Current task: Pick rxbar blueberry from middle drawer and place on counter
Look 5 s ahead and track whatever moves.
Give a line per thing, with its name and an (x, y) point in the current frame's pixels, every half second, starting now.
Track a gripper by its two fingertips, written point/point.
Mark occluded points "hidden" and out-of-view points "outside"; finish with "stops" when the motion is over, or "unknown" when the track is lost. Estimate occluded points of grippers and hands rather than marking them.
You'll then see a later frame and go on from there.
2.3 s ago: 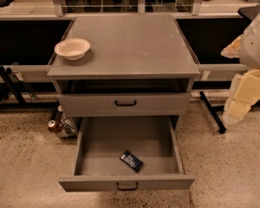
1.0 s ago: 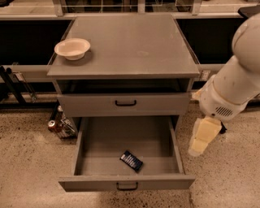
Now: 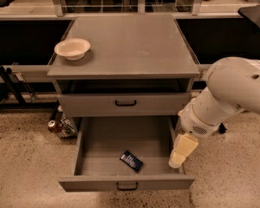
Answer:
robot gripper: (173, 166)/(178, 113) (162, 170)/(169, 122) (151, 173)/(160, 131) (142, 175)/(152, 137) (138, 173)/(148, 139) (135, 170)/(145, 140) (132, 166)/(142, 141) (129, 165)/(140, 143) (127, 167)/(138, 146) (127, 167)/(137, 149) (127, 168)/(135, 152)

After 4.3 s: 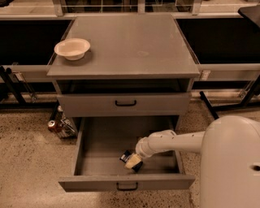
dark blue rxbar snack bar: (132, 161) (132, 161) (131, 161) (132, 159) (134, 156) (136, 154) (139, 152) (139, 146) (138, 146) (134, 154) (132, 161)
robot gripper: (127, 167)/(137, 148) (127, 168)/(136, 151) (127, 167)/(135, 153) (127, 163)/(134, 153) (129, 158)/(135, 148) (130, 156)/(136, 146) (133, 154)/(137, 143) (133, 148)/(138, 138) (133, 146)/(135, 140) (132, 146)/(133, 143) (130, 143)/(130, 140)

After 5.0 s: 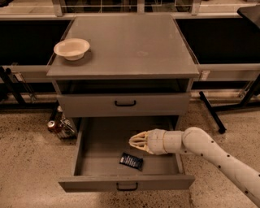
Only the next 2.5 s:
robot gripper: (130, 143)/(130, 140) (128, 141)/(128, 139) (128, 140)/(128, 138) (128, 140)/(128, 138) (130, 152)/(132, 127) (133, 165)/(135, 116)

